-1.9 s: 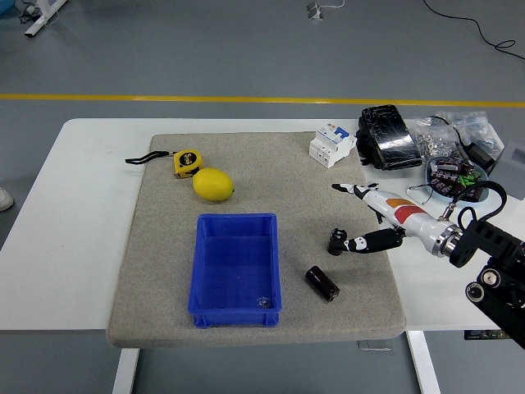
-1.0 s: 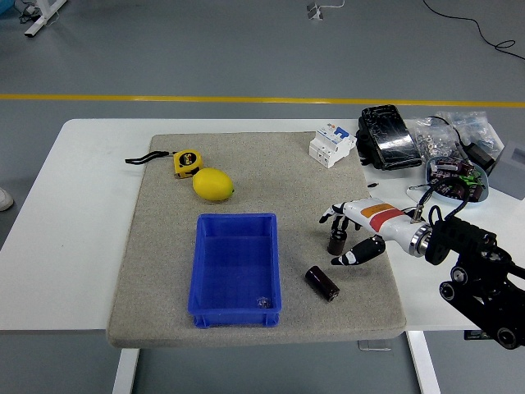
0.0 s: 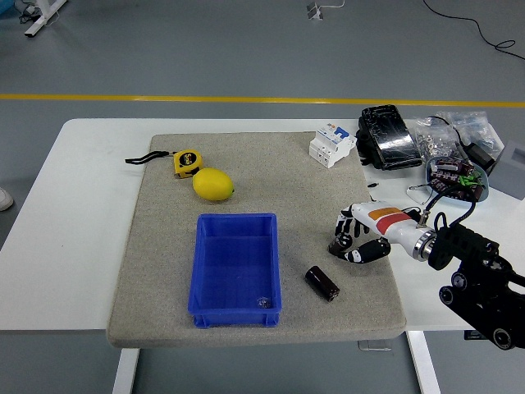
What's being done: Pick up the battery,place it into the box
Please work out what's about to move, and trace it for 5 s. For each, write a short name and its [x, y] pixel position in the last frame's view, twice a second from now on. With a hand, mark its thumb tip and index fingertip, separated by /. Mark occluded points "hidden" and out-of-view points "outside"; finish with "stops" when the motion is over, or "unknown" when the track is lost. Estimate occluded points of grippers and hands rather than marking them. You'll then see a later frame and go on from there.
black cylindrical battery with white markings: [340, 244] [339, 245] [339, 245] [339, 238] [324, 223] [278, 213] [258, 260] [232, 289] [214, 297] [213, 296] [230, 296]
five-fingered robot hand: [337, 254]/[337, 236] [337, 255]/[336, 238] [336, 254]/[335, 238] [338, 248]/[335, 231] [323, 232]/[320, 215] [278, 225]/[273, 205] [252, 256]/[236, 222] [257, 247]/[238, 187] [297, 249]/[277, 188] [327, 283]/[302, 233] [330, 301]/[301, 256]

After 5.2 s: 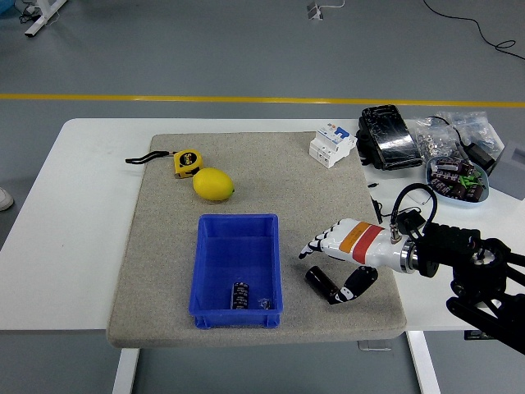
black cylindrical battery with white markings: [240, 296] [244, 296] [228, 296] [250, 296] [243, 296] [229, 297] [234, 299] stops
black cylindrical battery: [322, 283] [322, 283] [323, 286] [322, 272] [279, 241] [252, 249] [252, 272] [254, 271] [252, 272] stops
five-fingered robot hand: [329, 301]/[299, 257] [333, 305]/[302, 261] [327, 309]/[309, 273] [323, 294]/[308, 257] [282, 266]/[265, 228] [255, 269]/[228, 225] [254, 255]/[209, 196] [276, 192]/[254, 119] [378, 112]/[380, 49] [474, 88]/[465, 59] [499, 101]/[477, 94]

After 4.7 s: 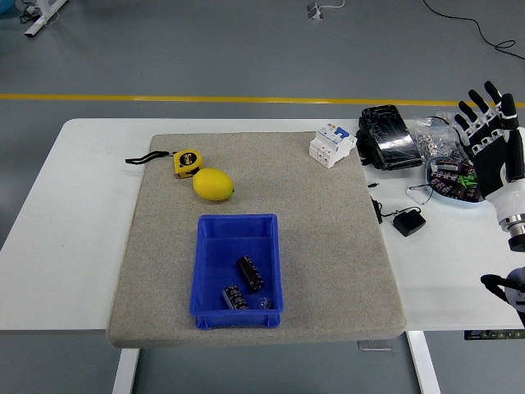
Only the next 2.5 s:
five-fingered robot hand: [507, 95]/[487, 83] [494, 104]/[471, 101] [481, 112]/[454, 115] [467, 113]/[436, 114] [447, 121]/[418, 124] [431, 128]/[404, 133]

